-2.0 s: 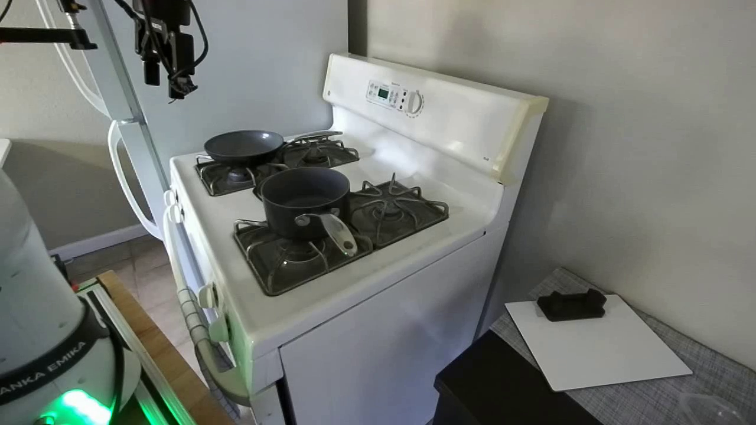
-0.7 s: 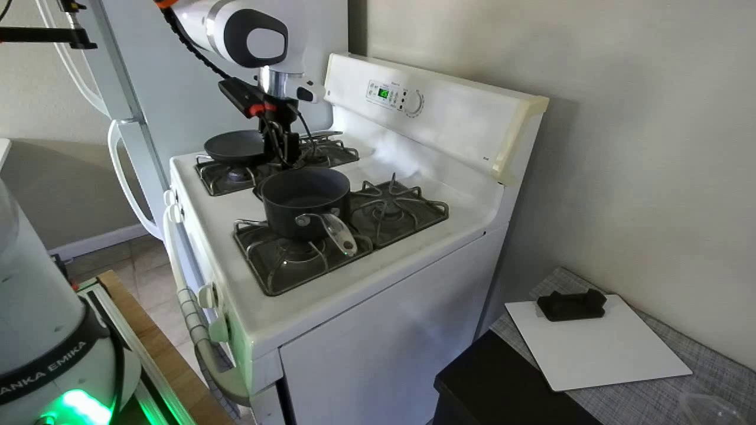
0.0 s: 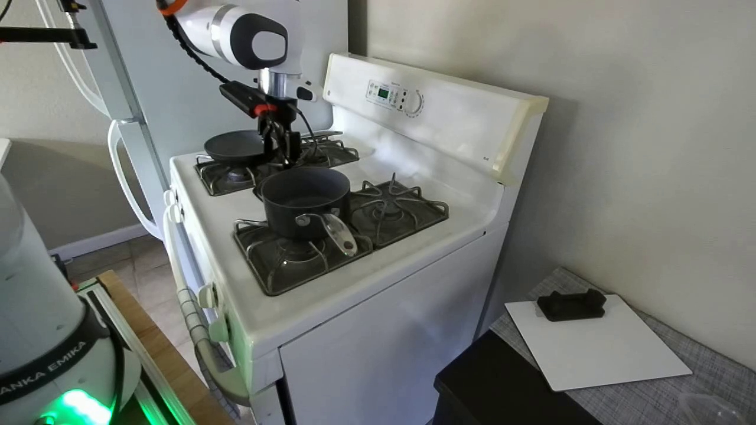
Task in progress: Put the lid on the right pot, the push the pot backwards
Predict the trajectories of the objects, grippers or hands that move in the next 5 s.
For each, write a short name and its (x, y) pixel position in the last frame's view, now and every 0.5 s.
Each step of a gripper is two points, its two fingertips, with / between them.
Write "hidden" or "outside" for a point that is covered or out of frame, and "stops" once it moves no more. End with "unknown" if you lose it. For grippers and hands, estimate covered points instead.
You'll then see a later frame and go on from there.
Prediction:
gripper: (287, 171)/(269, 156) (292, 174)/(273, 162) (295, 176)/(282, 168) (296, 178)/(288, 173) (296, 180)/(293, 179) (295, 180)/(294, 178) (294, 172)/(293, 171) (299, 176)/(288, 170) (305, 177)/(283, 168) (303, 179)/(281, 167) (301, 178)/(291, 171)

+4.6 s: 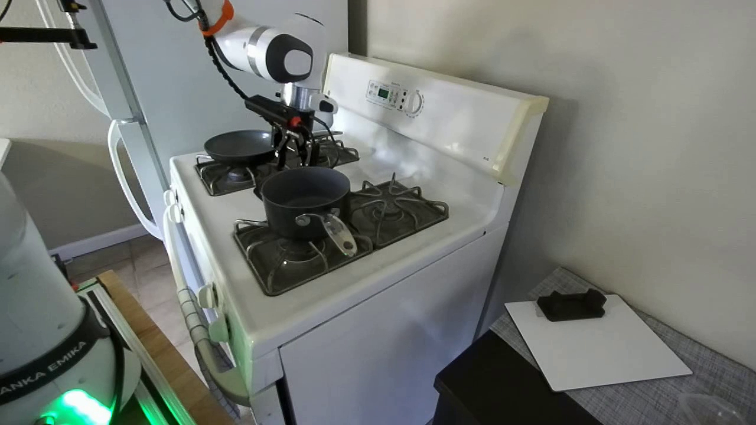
gripper: (302, 178)/(282, 168) (302, 178)/(292, 172) (301, 175)/(298, 173) (301, 175)/(298, 173) (299, 176)/(293, 172) (297, 176)/(295, 174) (297, 175)/(294, 173) (295, 170)/(293, 167) (296, 169)/(293, 167) (296, 175)/(294, 172) (295, 178)/(293, 176)

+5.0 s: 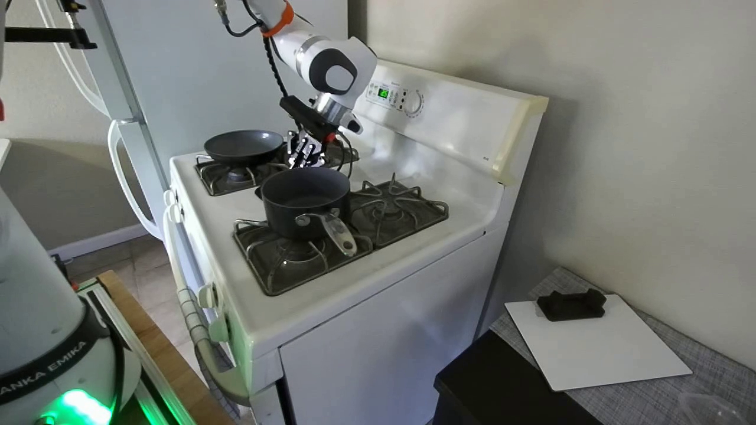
glass pot lid: (292, 185) (292, 185) (292, 185) (292, 184) (292, 175) (292, 163) (291, 142) (285, 131) (284, 143) (287, 159) (291, 171)
gripper: (295, 178)/(293, 176) (295, 179)/(294, 178) (294, 178)/(294, 178) (293, 176)/(293, 176) (292, 164)/(292, 164) (290, 152)/(290, 152) (289, 132)/(288, 132) (284, 121)/(284, 121) (283, 132)/(283, 132) (283, 149)/(283, 149) (291, 160)/(291, 160)

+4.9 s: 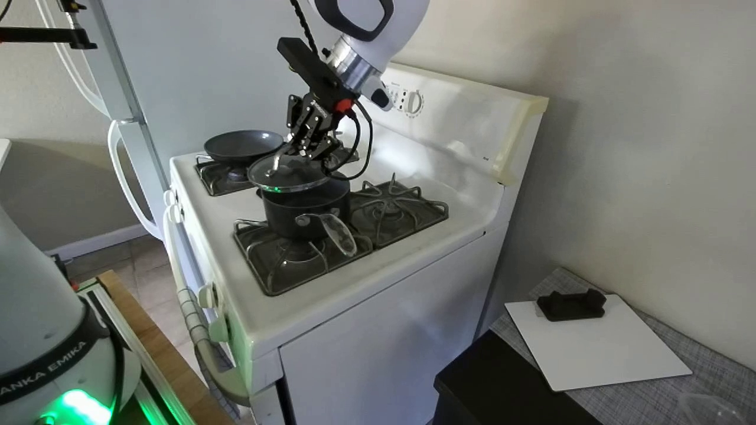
glass pot lid: (291, 170) (292, 173) (294, 176) (296, 179) (300, 181) stops
gripper: (290, 158)/(290, 158) (289, 163)/(289, 162) (290, 163)/(290, 163) (295, 166)/(294, 165) (300, 168)/(300, 168) (303, 170)/(303, 170) (303, 171)/(303, 171) (313, 173)/(300, 155) (332, 143)/(300, 113) (338, 119)/(296, 101) (337, 118)/(291, 102)

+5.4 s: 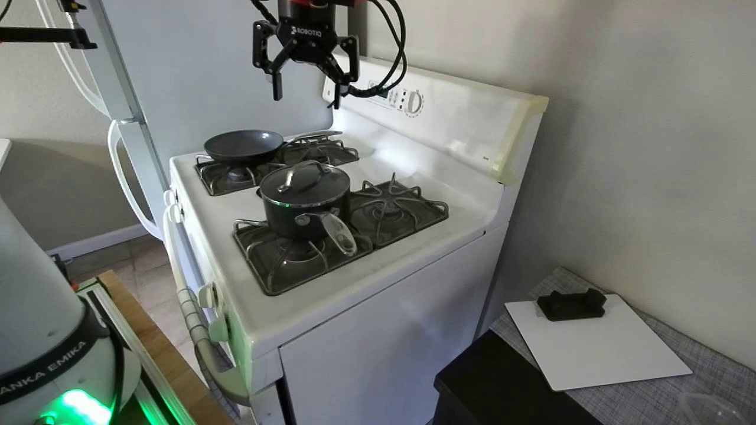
glass pot lid: (305, 183) (305, 183) (305, 183) (305, 183) (305, 183) (305, 183) (305, 183) (307, 181) (311, 179) (327, 173) (343, 169)
black saucepan with metal handle: (307, 205) (307, 205) (307, 205) (307, 205) (307, 205) (307, 205) (307, 205) (310, 204) (313, 203) (328, 197) (344, 192)
gripper: (336, 109)/(282, 101) (334, 138)/(279, 145) (337, 156)/(283, 167) (347, 187)/(292, 196) (337, 210)/(294, 215) (341, 214)/(296, 219) (334, 219)/(311, 221) (332, 219)/(318, 220) (332, 218)/(319, 220) (346, 211)/(334, 213) (361, 205)/(349, 207)

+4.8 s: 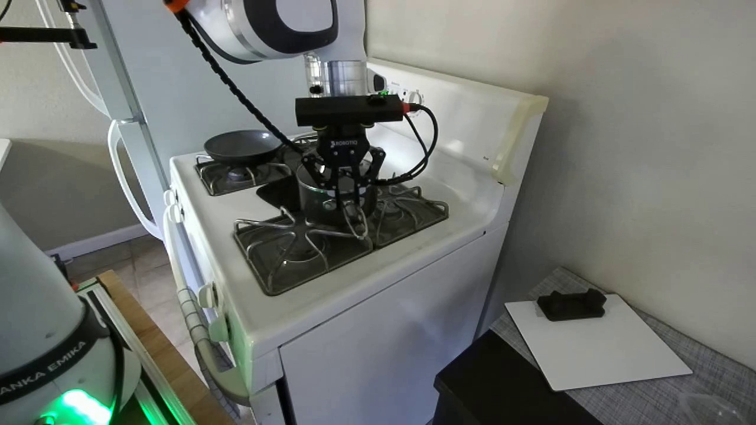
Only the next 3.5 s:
glass pot lid: (337, 171) (352, 166) (366, 162) stops
black saucepan with metal handle: (338, 194) (353, 189) (367, 184) stops
gripper: (355, 207)/(343, 209) (371, 200)/(359, 202) (386, 192)/(375, 193) (401, 185)/(390, 186) (409, 178)/(390, 181) (409, 125)/(365, 134) (386, 85)/(340, 93) (381, 75)/(334, 81)

